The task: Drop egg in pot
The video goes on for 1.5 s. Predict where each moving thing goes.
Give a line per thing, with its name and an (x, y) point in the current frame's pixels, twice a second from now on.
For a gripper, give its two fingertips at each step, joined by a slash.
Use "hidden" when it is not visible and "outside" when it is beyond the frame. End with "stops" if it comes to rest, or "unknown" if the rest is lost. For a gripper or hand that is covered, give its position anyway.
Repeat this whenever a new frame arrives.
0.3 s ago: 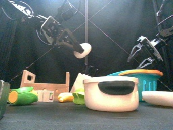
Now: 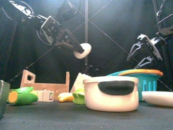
white egg: (83, 51) (95, 55) hidden hidden
left gripper: (83, 52)/(82, 53) (94, 57)/(92, 59) (100, 65)/(97, 67) (106, 73)/(101, 75)

